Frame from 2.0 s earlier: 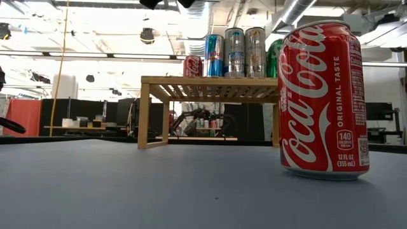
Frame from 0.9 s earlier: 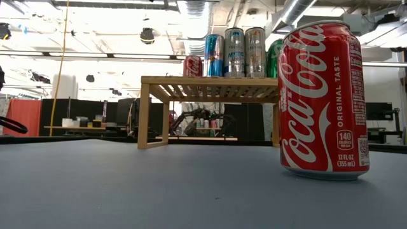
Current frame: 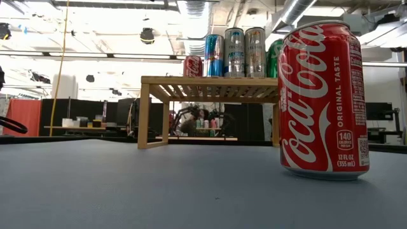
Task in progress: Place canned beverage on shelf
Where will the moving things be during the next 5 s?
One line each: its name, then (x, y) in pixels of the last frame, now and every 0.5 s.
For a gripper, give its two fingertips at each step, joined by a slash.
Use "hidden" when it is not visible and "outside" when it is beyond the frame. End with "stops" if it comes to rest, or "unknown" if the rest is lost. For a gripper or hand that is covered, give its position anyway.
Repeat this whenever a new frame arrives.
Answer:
red Coca-Cola can: hidden hidden hidden hidden (168, 8) (174, 33) (180, 53) (181, 57) (183, 60) (184, 58) (187, 57)
robot's left gripper: outside outside outside outside outside (189, 34)/(182, 21) (193, 53)/(186, 39) (193, 59)/(188, 48) (195, 62)/(192, 52) (195, 60)/(193, 50) (198, 60)/(196, 50)

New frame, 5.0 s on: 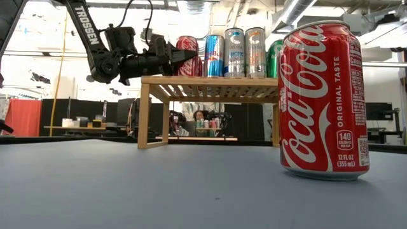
robot's left gripper: (198, 60)/(196, 49) (203, 65)/(200, 54) (203, 64)/(198, 53) (201, 67)/(195, 55) (201, 68)/(195, 55) (202, 68)/(195, 54) (197, 64)/(187, 47) (189, 67)/(182, 53) (175, 62)/(170, 46) (169, 56)/(169, 36) (171, 61)/(174, 33)

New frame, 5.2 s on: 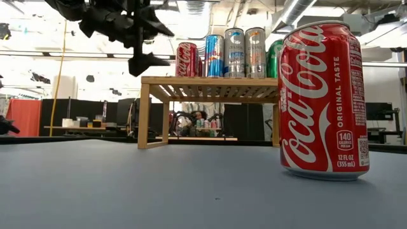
robot's left gripper: (172, 63)/(175, 35) (169, 65)/(170, 65) (172, 63)/(172, 63) (183, 71)/(183, 71) (179, 62)/(179, 62) outside outside outside (316, 20)/outside (313, 36)/outside (311, 39)/(308, 0)

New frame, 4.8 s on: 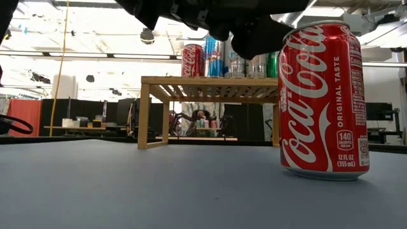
red Coca-Cola can: (323, 101) (323, 101) (323, 101) (323, 100) (307, 76) (248, 31) (193, 23) (187, 48) (186, 55) stops
robot's left gripper: (311, 40)/(308, 1) (316, 56)/(316, 21) (324, 62)/(325, 28) (330, 71)/(331, 38) (319, 82)/(329, 48) outside (186, 19)/(194, 7) (187, 48)/(193, 40) (191, 55)/(198, 47) (188, 54)/(196, 48) (188, 56)/(196, 49)

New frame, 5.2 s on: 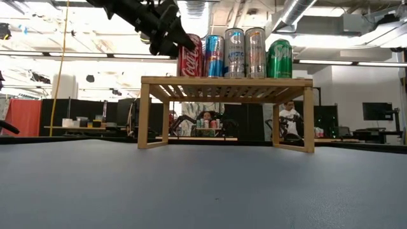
robot's left gripper: (189, 55)/(196, 46) (179, 58)/(185, 51) (169, 60)/(176, 53) (180, 53)/(185, 50) (177, 63)/(178, 61) (171, 47)/(171, 47) (180, 62)/(180, 62) (185, 63)/(185, 63) (186, 61)/(186, 61) (188, 59)/(188, 59) (171, 31)/(171, 31)

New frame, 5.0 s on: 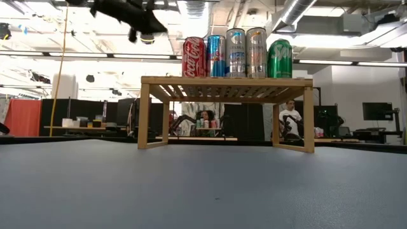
robot's left gripper: (171, 31)/(171, 31) outside outside outside outside outside outside outside outside outside outside
robot's right gripper: outside outside outside outside outside/(348, 2) outside outside outside outside outside (363, 22)/(333, 41)

